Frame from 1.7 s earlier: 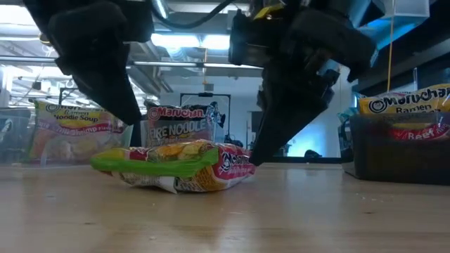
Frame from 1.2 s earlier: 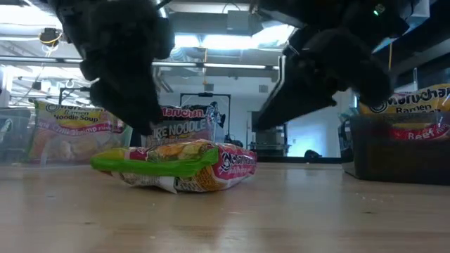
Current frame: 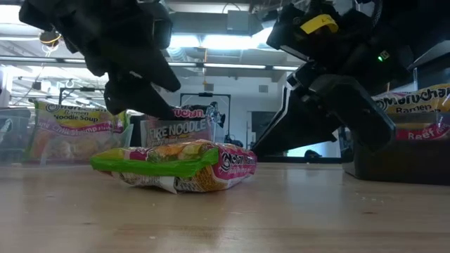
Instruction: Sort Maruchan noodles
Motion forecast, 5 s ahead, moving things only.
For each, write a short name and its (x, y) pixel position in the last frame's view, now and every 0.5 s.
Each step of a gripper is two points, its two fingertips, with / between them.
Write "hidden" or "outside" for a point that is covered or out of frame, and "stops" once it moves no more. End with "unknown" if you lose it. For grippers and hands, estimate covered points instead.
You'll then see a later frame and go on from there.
lime chili shrimp ramen packet: (176, 166) (176, 166) (176, 164) (178, 155) (182, 147) (188, 144) (186, 137) (149, 74) (98, 51) (54, 85) (51, 114)
robot's left gripper: (172, 117)/(176, 90) (170, 126)/(178, 91) (146, 158)/(159, 138) (154, 162)/(168, 139) (173, 170)/(197, 136) (199, 176)/(213, 151) (203, 158)/(210, 142) (166, 97)/(165, 79) (108, 71)/(100, 59) (58, 99)/(50, 96) (51, 119)/(37, 119)
robot's right gripper: (256, 153)/(256, 152) (255, 153)/(255, 152) (241, 141)/(241, 140) (233, 165)/(234, 165) (233, 166)/(233, 166) (234, 167)/(234, 167) (283, 115)/(282, 115) (299, 110)/(298, 109) (297, 106)/(296, 105) (294, 107)/(293, 107) (297, 112)/(296, 111)

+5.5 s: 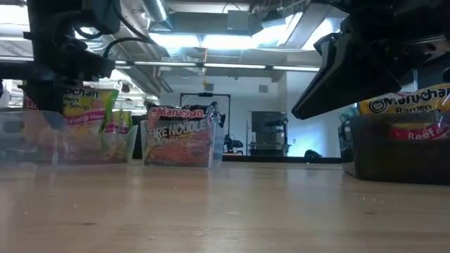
lime chili shrimp ramen packet: (67, 122) (84, 118) (85, 132) (83, 136) stops
lime chili shrimp ramen packet: hidden hidden hidden hidden hidden hidden hidden hidden (366, 181) (269, 169) (270, 169)
lime chili shrimp ramen packet: (84, 134) (103, 136) stops
clear plastic bin: (64, 139) (90, 141) stops
robot's left gripper: (67, 125)/(57, 128) (83, 118)/(78, 123) (85, 117)/(80, 124) (86, 114)/(86, 124) (92, 107)/(93, 114) (138, 56)/(138, 42) (134, 43)/(123, 18) (128, 53)/(116, 28) (135, 75)/(124, 55) (168, 144)/(164, 140) (175, 147)/(174, 138)
robot's right gripper: (298, 116)/(297, 115) (297, 114)/(296, 114) (297, 114)/(296, 113) (296, 114)/(296, 113) (297, 112)/(296, 112) outside outside outside (380, 178)/(378, 178) (253, 156)/(254, 157) (317, 120)/(317, 122)

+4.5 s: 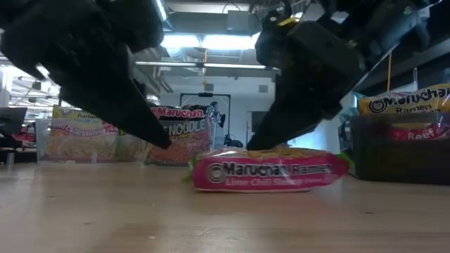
lime chili shrimp ramen packet: (269, 169) (270, 169) (271, 169) (266, 169) (269, 169) (245, 163) (213, 155) (204, 142) (209, 137) (218, 134) (214, 129)
robot's left gripper: (168, 144)/(164, 140) (175, 147)/(174, 138) (197, 132)/(200, 128) (191, 176)/(196, 182) (192, 154)/(194, 154) (191, 160)/(193, 163) (163, 176)/(157, 188) (161, 170)/(157, 184) (167, 161)/(164, 174) (175, 146)/(170, 157) (150, 88)/(128, 75)
robot's right gripper: (253, 156)/(254, 157) (317, 120)/(317, 122) (313, 139)/(323, 157) (300, 130)/(312, 152) (342, 105)/(351, 132) (284, 155)/(303, 170) (236, 122)/(259, 145) (209, 101)/(235, 124) (193, 98)/(222, 120) (202, 110)/(219, 122) (208, 109)/(217, 115)

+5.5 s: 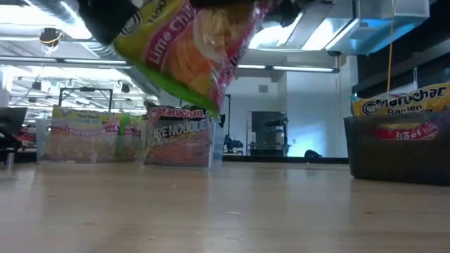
lime chili shrimp ramen packet: (197, 39) (176, 14) (143, 27) (106, 50) (90, 83) (84, 106) (76, 124) (72, 131) stops
robot's left gripper: (159, 25)/outside (182, 22)/outside (163, 14)/outside (110, 28)/(103, 21) (87, 81)/(82, 83) (90, 94)/(85, 95) (71, 125)/(66, 126) (74, 127)/(67, 130) (112, 92)/(111, 88) (138, 94)/(136, 91) (126, 35)/(126, 35)
robot's right gripper: (194, 0)/(202, 11) outside outside outside/(222, 10) outside/(225, 18) (231, 13)/(233, 35) (231, 7)/(232, 33) (230, 5)/(231, 31) outside/(228, 26) (278, 16)/(275, 26) outside

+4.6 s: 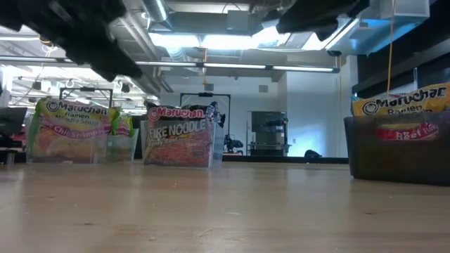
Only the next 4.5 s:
robot's left gripper: (142, 79)/(140, 77) (121, 32)/(121, 31) (113, 42)/(113, 42) (106, 45)/(106, 45) (110, 52)/(110, 52) stops
robot's right gripper: (282, 22)/(280, 27) outside (350, 34)/(348, 37) (365, 54)/(362, 56) (361, 59)/(359, 61) stops

